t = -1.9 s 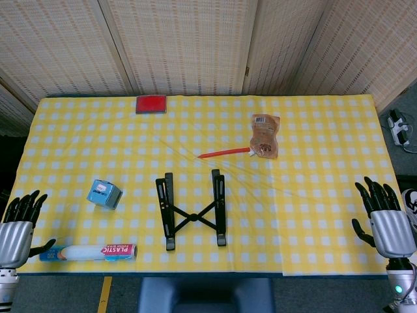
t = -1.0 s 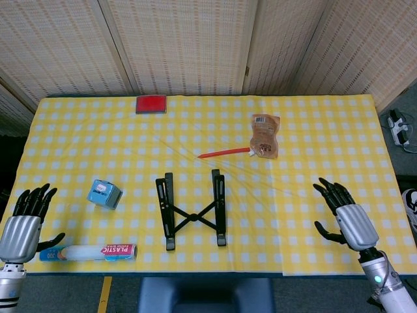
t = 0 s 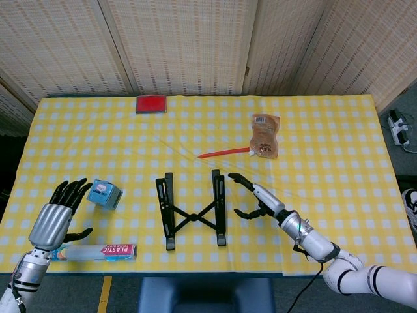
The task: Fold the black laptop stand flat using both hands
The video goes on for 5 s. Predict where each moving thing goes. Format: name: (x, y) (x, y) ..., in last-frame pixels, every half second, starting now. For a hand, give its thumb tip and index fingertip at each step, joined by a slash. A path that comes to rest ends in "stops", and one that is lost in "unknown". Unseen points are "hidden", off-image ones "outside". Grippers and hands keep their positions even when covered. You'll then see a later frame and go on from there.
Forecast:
black folding laptop stand: (192, 210) (190, 211) (189, 215) (189, 218) (190, 218) (194, 215) stops
left robot hand: (92, 229)/(92, 183) (114, 235)/(120, 189) (139, 244)/(146, 198) (157, 246)/(164, 201) (165, 242)/(171, 197) (165, 233)/(169, 191) (167, 232)/(171, 210) (167, 231)/(170, 216) (166, 231)/(167, 218) (164, 231)/(164, 218) (163, 232)/(163, 221)
right robot hand: (235, 209)/(233, 180) (219, 209)/(208, 177) (225, 234)/(207, 200) (229, 247)/(208, 213) (229, 254)/(207, 220) (230, 263)/(207, 228) (229, 262)/(208, 228) (230, 256)/(210, 222) (231, 253)/(212, 220) stops

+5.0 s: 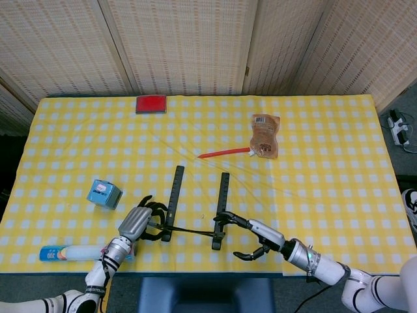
left robot hand: (163, 232)/(163, 221) (167, 235)/(168, 224) (164, 234)/(170, 214) (160, 231)/(164, 210) (158, 230)/(162, 209) (156, 230)/(160, 207) (148, 227)/(152, 201) (143, 226)/(148, 199) (144, 214)/(153, 187) (154, 204)/(171, 171) (163, 204)/(179, 171)
right robot hand: (233, 253)/(213, 219) (232, 252)/(212, 219) (226, 249)/(206, 218) (224, 240)/(206, 217) (222, 244)/(205, 223) (222, 247)/(205, 225) (212, 244)/(201, 214) (216, 208)/(216, 178) (234, 200)/(235, 160) (238, 219)/(226, 195) (236, 228)/(224, 211)

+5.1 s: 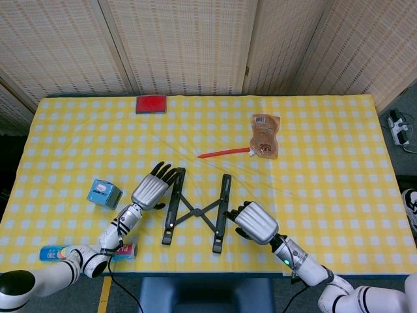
left robot hand: (165, 205)/(180, 172) (167, 206)/(181, 173) (168, 208)/(182, 174) (170, 211)/(186, 176) (174, 216)/(191, 181) (165, 210)/(177, 171) (152, 210)/(161, 170) (147, 211)/(154, 171) (145, 212)/(152, 171) (145, 211)/(150, 171) (137, 206)/(141, 164)
right robot hand: (236, 230)/(224, 213) (233, 229)/(221, 215) (224, 227)/(212, 215) (217, 227)/(205, 215) (207, 230)/(195, 218) (201, 231)/(177, 218) (203, 231)/(172, 215) (202, 230)/(172, 214) (199, 231)/(170, 219) (194, 227)/(173, 216) (193, 222)/(167, 203)

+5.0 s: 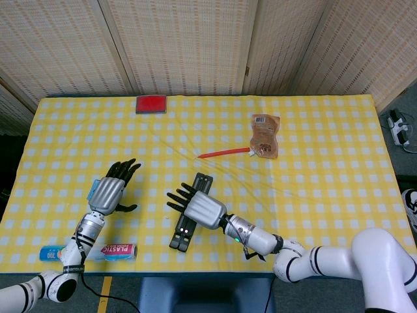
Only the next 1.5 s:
left robot hand: (137, 206)/(141, 164) (96, 203)/(88, 160) (62, 228)/(46, 184) (58, 240)/(41, 196)
right robot hand: (193, 222)/(167, 203) (280, 194)/(266, 158) (334, 213)/(339, 173) (348, 226)/(357, 185)

